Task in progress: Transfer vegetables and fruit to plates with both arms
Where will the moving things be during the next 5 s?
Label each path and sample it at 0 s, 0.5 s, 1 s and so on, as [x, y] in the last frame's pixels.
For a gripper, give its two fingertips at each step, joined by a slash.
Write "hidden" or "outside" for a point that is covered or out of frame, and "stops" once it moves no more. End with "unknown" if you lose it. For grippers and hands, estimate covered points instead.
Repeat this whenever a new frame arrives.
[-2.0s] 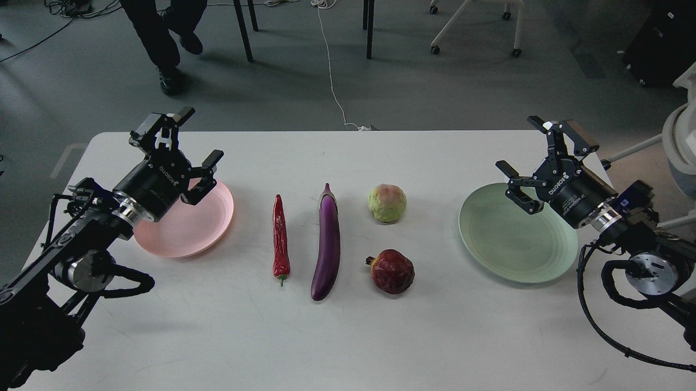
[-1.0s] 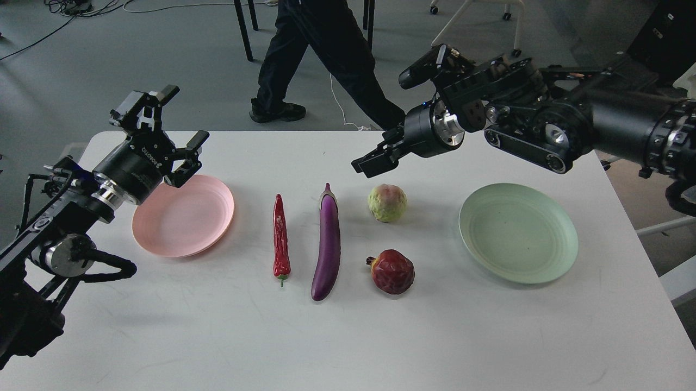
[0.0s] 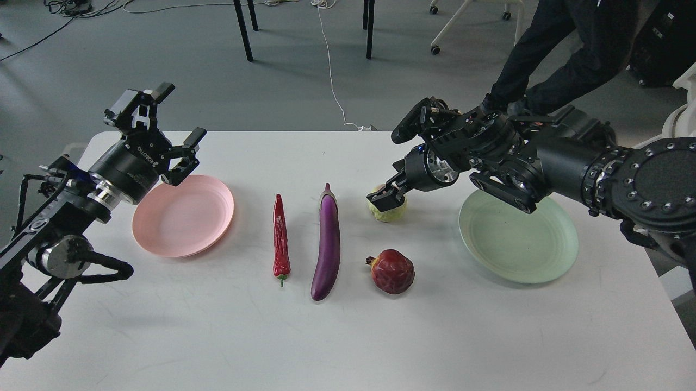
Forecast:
green-pink peach: [387, 203] [386, 202] [395, 190] [490, 154] [528, 196] [531, 209] [531, 210] hidden hidden hidden [531, 210]
dark red pomegranate: [391, 272] [391, 272] [391, 272] [391, 272] [391, 272] [391, 272] [391, 272] [391, 272] [391, 272] [447, 256] [507, 239]
robot's right gripper: [372, 200]/[395, 172] [377, 207]/[394, 187] [378, 192]/[387, 181] [497, 158]/[508, 146] [525, 200]/[540, 186] [513, 199]/[540, 171] [379, 222]/[397, 185] [384, 274]/[395, 234] [380, 278]/[386, 257] [396, 229]/[401, 219] [514, 214]/[522, 200]

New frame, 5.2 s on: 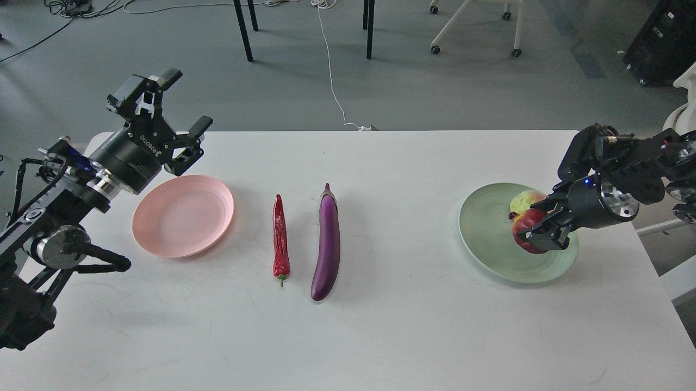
dark red pomegranate: [533, 231] [536, 240] [537, 247] [537, 254] [529, 246] [524, 242] stops
purple eggplant: [327, 243] [327, 243] [327, 243] [327, 243] [327, 243] [328, 243] [335, 242] [338, 242] [318, 191] [212, 202] [176, 218]
robot's left gripper: [181, 75]/[212, 119] [180, 74]/[211, 118] [233, 89]/[242, 128] [331, 191]/[298, 181] [347, 210]/[312, 191] [351, 219]/[317, 201] [349, 233]/[319, 220] [345, 229]/[340, 227] [357, 182]/[353, 181] [199, 179]/[192, 179] [182, 198]/[146, 198]
robot's right gripper: [520, 236]/[533, 212] [504, 224]/[528, 193] [492, 77]/[497, 113] [593, 85]/[558, 124] [601, 88]/[565, 127] [609, 87]/[573, 127] [607, 94]/[572, 133] [606, 96]/[572, 135] [606, 98]/[572, 136] [599, 100]/[566, 139] [594, 102]/[562, 141]

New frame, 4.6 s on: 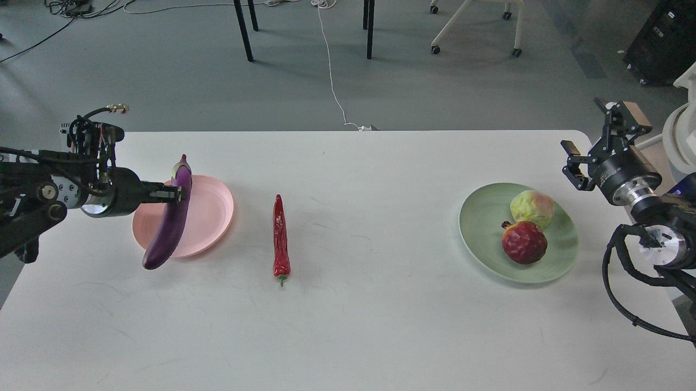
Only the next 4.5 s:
red chili pepper: [281, 240] [281, 240] [281, 240] [281, 240] [281, 240] [276, 240] [249, 228] [222, 216] [207, 210] [207, 210]
robot's left gripper: [182, 199]/[170, 199] [183, 192]/[144, 192] [277, 181]/[240, 172] [278, 221]/[243, 210] [294, 223]/[265, 214] [283, 222]/[279, 220] [248, 193]/[244, 193] [218, 180]/[187, 177] [245, 143]/[210, 150] [244, 69]/[259, 111]
robot's right gripper: [596, 101]/[565, 139] [593, 104]/[562, 143] [593, 106]/[562, 144] [600, 108]/[568, 147] [600, 109]/[568, 147] [599, 112]/[568, 150] [596, 114]/[566, 152] [593, 115]/[562, 153] [598, 105]/[566, 143] [572, 58]/[536, 100]

